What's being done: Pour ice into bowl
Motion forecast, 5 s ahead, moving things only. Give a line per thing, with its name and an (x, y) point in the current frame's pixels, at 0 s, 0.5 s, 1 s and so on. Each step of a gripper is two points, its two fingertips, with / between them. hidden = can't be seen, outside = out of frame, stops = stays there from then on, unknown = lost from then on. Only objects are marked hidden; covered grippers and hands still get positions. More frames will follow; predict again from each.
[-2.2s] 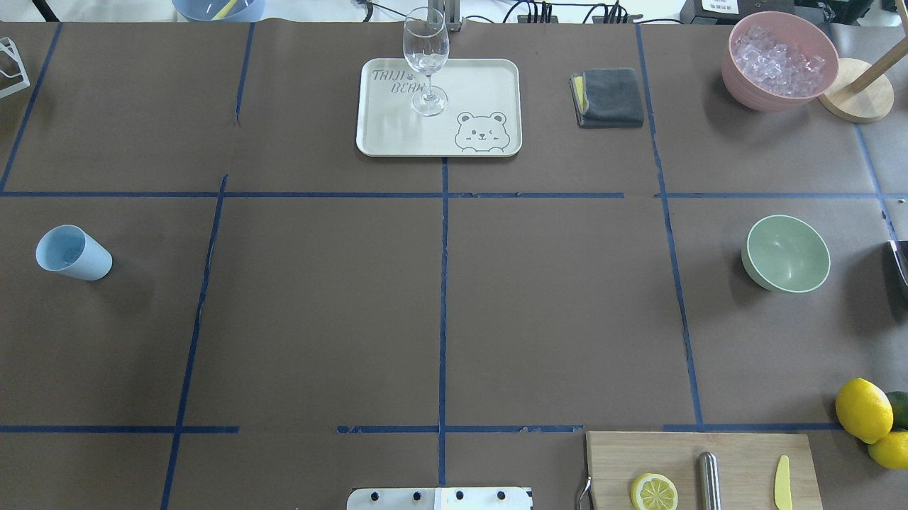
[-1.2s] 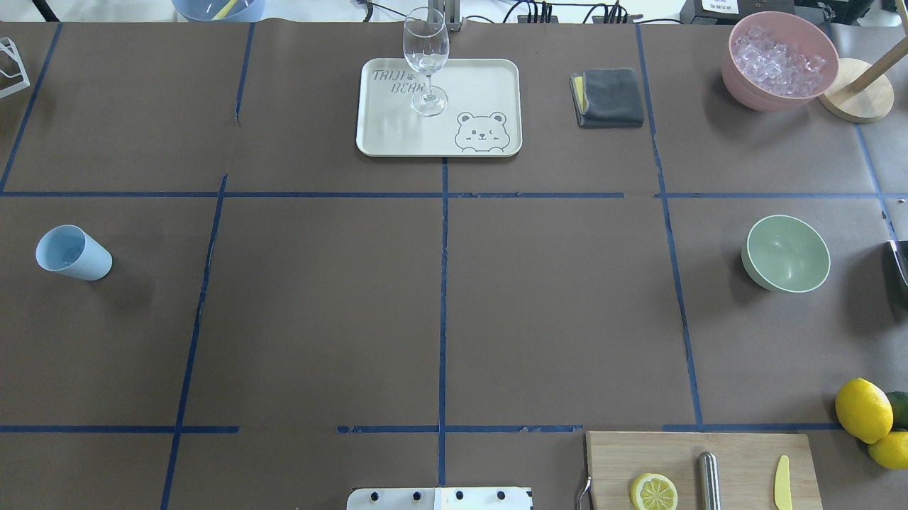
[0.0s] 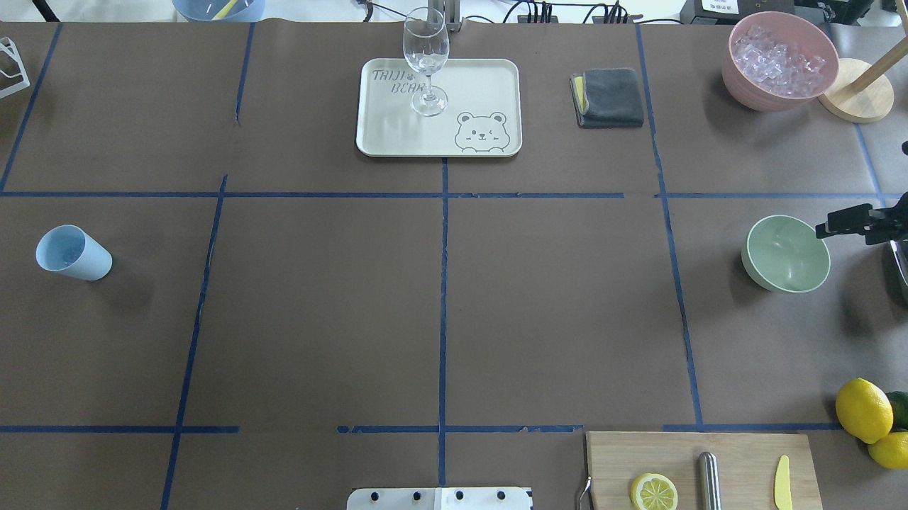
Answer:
green bowl: (786, 255) (780, 254) (774, 254) (764, 246) (678, 217) (562, 192) (475, 209) (421, 218) (404, 223) (376, 234) (345, 238)
light blue cup: (74, 254) (74, 254) (74, 254) (74, 254) (74, 254) (74, 254) (74, 254) (74, 254) (74, 251) (74, 240) (66, 227)
robot's left gripper: outside outside outside (13, 219)/(70, 228) (16, 267)/(71, 276) outside/(55, 285) (22, 271)/(78, 275) (45, 249)/(100, 252) (58, 239)/(112, 240) (58, 236)/(99, 238) (56, 220)/(98, 223)
robot's right gripper: (820, 232)/(866, 238) (795, 254)/(840, 258) (800, 260)/(816, 262) (791, 254)/(793, 254) (735, 205)/(737, 206) (601, 209)/(603, 210) (513, 229)/(516, 230) (459, 236)/(462, 237) (431, 241)/(433, 242) (418, 248)/(420, 249) (387, 251)/(389, 252)

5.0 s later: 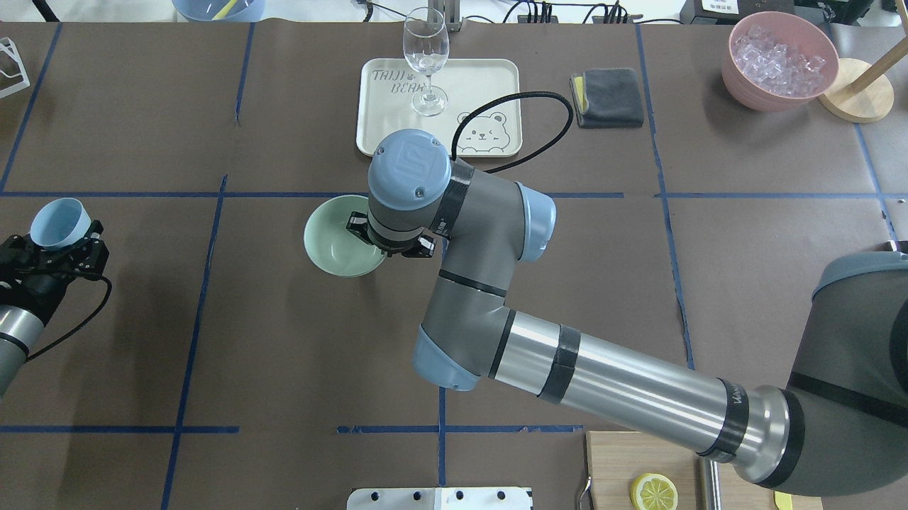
green bowl: (346, 237) (331, 264) (332, 276) stops
light blue cup: (65, 228) (86, 216) (123, 208) (168, 194) (205, 206) (212, 220) (212, 230) (212, 233) (227, 241) (246, 251) (247, 253)
clear ice cubes: hidden hidden hidden (172, 203) (204, 213) (206, 222) hidden hidden hidden (316, 275) (327, 280)
robot's left gripper: (56, 221)/(97, 224) (88, 208)/(127, 212) (117, 201)/(158, 213) (160, 175)/(205, 190) (186, 189)/(232, 205) (201, 199)/(237, 221) (207, 200)/(227, 223) (212, 202)/(224, 224) (231, 215)/(239, 236) (255, 225)/(255, 244) (257, 226)/(252, 243)
robot's right gripper: (388, 250)/(390, 251) (366, 280)/(370, 281) (350, 258)/(388, 270) (404, 226)/(456, 246) (448, 227)/(499, 248) (457, 230)/(508, 250) stops

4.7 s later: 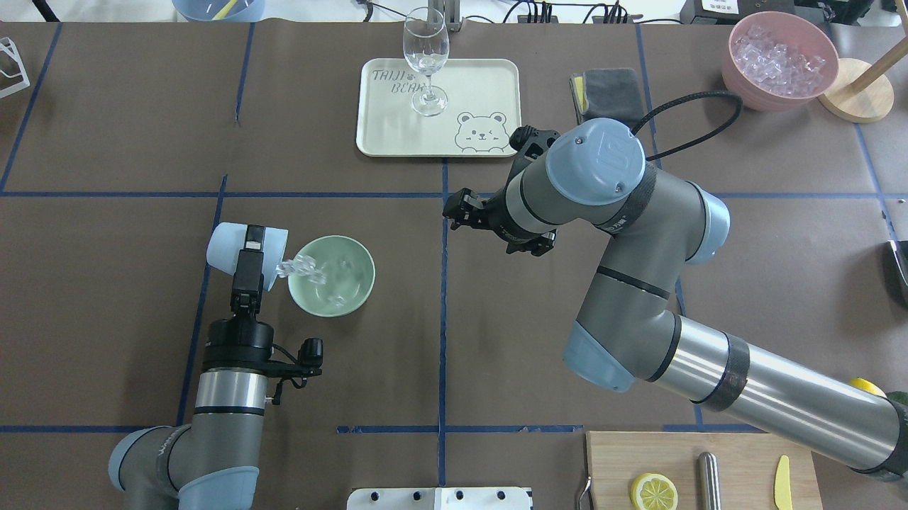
light blue cup: (248, 252) (246, 253) (248, 254) (255, 258) (240, 262) (217, 261) (177, 268) (136, 273) (104, 268) (80, 264) (70, 265)
clear ice cubes: (316, 275) (334, 283) stops
robot's left gripper: (257, 226)/(255, 244) (256, 226)/(251, 243) (258, 227)/(255, 245) (266, 231)/(265, 251) (234, 235)/(238, 257) (213, 230)/(225, 257) (176, 241)/(203, 272) (127, 247)/(167, 275) (95, 250)/(138, 269) (75, 247)/(118, 260) (66, 256)/(105, 260)
robot's right gripper: (455, 225)/(506, 247) (455, 224)/(506, 246) (454, 225)/(505, 247) (452, 226)/(503, 248) (450, 228)/(500, 250) (448, 231)/(499, 252) (448, 231)/(499, 253) (446, 235)/(497, 256) (445, 240)/(496, 260) (442, 244)/(494, 264) (433, 248)/(484, 268)

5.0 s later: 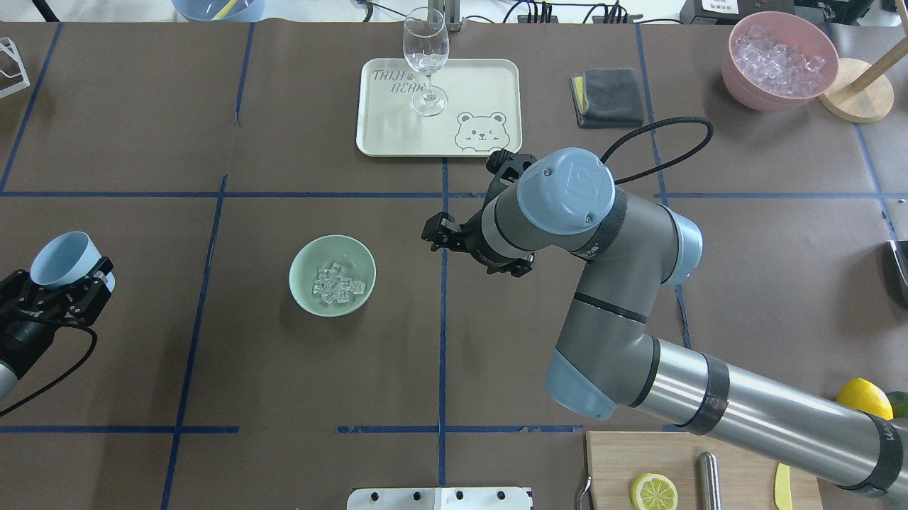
green bowl: (332, 276) (332, 276) (332, 276) (332, 276) (332, 276) (332, 276) (330, 271) (325, 261) (333, 249) (400, 247) (500, 251)
clear ice cubes: (336, 283) (336, 283) (336, 283) (336, 283) (336, 283) (336, 283) (337, 278) (336, 268) (341, 254) (402, 253) (495, 257)
robot's left gripper: (67, 256)/(106, 260) (45, 257)/(84, 259) (61, 256)/(100, 257) (60, 256)/(99, 257) (62, 254)/(102, 256) (70, 254)/(109, 256) (56, 251)/(110, 255) (47, 242)/(106, 246) (32, 226)/(95, 232) outside/(63, 187) outside/(5, 140)
robot's right gripper: (433, 247)/(485, 268) (411, 251)/(462, 272) (383, 261)/(434, 283) (352, 259)/(402, 280) (345, 265)/(395, 285) (351, 272)/(390, 287) (369, 281)/(372, 282) (365, 277)/(368, 278) (367, 263)/(369, 264) (447, 263)/(449, 264) (527, 256)/(530, 256)

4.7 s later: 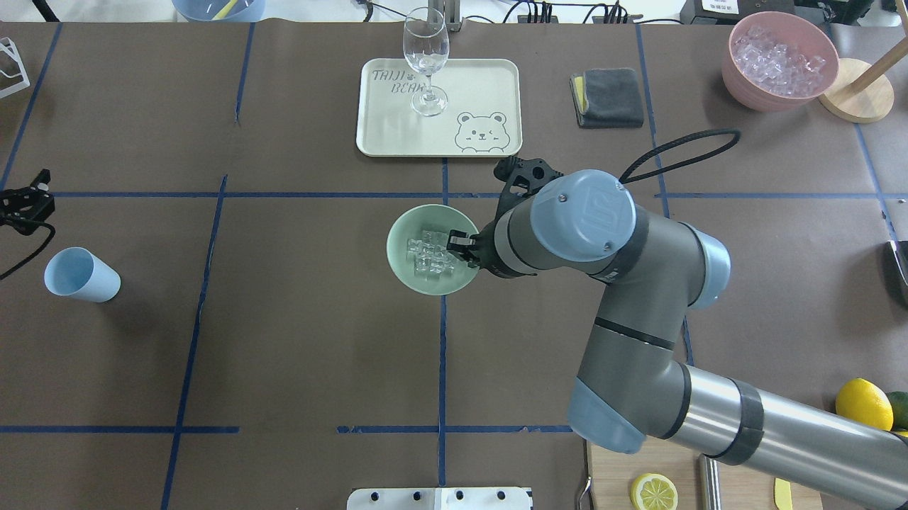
green bowl: (434, 249) (543, 252) (651, 255) (743, 261) (794, 268) stops
clear ice cubes: (433, 255) (535, 258) (638, 261) (728, 266) (778, 273) stops
robot's left gripper: outside/(39, 168) outside outside outside outside outside outside outside outside outside outside
robot's right gripper: (477, 261)/(479, 262) (567, 253)/(570, 253) (674, 246)/(677, 246) (779, 262)/(781, 262) (822, 267)/(825, 267) (833, 262)/(868, 263) (869, 259)/outside outside outside outside outside

